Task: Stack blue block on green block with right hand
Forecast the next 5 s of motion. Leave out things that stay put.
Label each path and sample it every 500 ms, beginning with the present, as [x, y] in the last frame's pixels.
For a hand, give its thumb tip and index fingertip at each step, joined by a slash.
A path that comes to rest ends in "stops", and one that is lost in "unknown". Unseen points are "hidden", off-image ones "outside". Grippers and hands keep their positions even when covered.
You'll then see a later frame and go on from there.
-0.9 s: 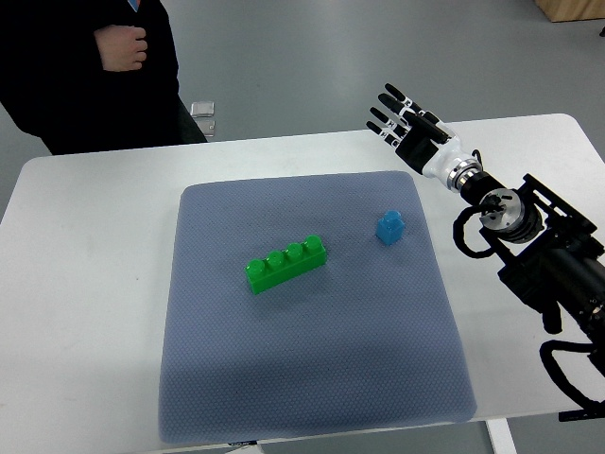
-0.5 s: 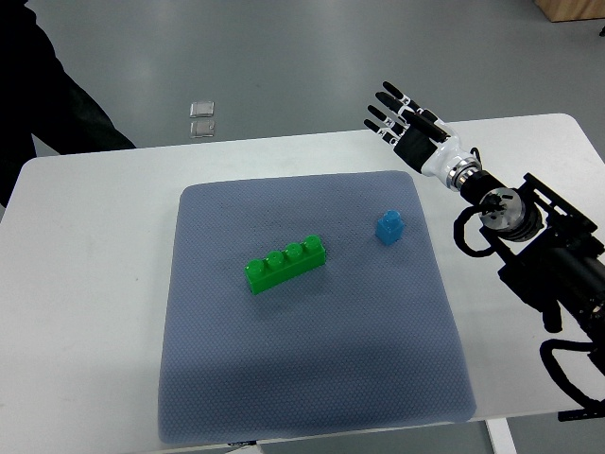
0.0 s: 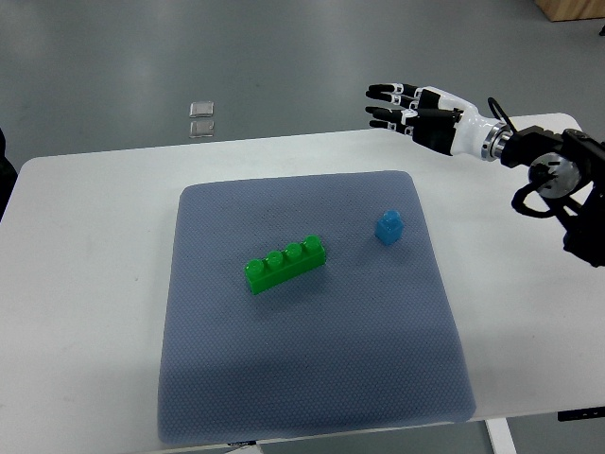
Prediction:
small blue block: [389, 228] [389, 228] [389, 228] [389, 228] [389, 228] [389, 228] [388, 229] [386, 230] [380, 224] [370, 212] [307, 212]
right robot hand: [374, 113]/[368, 94] [383, 158]/[368, 136] [391, 202]/[368, 179] [399, 246]/[369, 222] [396, 241]/[369, 221] [393, 236]/[370, 220] [389, 234]/[370, 220] [385, 232]/[370, 222] [379, 225]/[364, 215] [370, 214]/[355, 203] [310, 214]/[290, 204]

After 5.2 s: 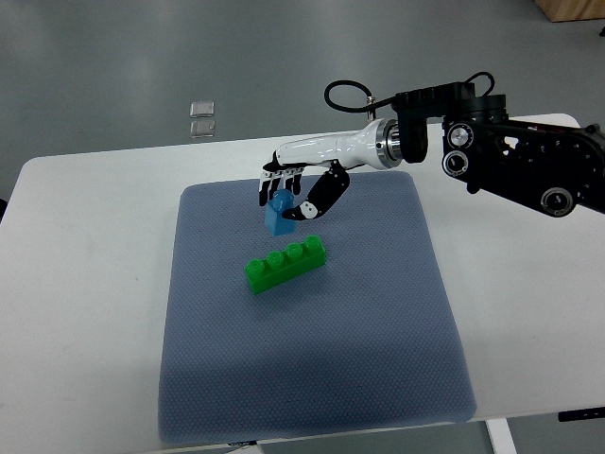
small blue block: [280, 213] [264, 229] [272, 237] [281, 237] [290, 237] [295, 240] [297, 246] stops
right robot hand: [284, 215]/[262, 204] [268, 230]/[247, 220] [276, 239]/[256, 228] [283, 240]/[264, 229] [292, 239]/[273, 228] [298, 242]/[280, 232] [298, 249]/[281, 238] [298, 251]/[280, 239] [296, 252]/[279, 240] [302, 257]/[279, 239] [308, 237]/[279, 204]

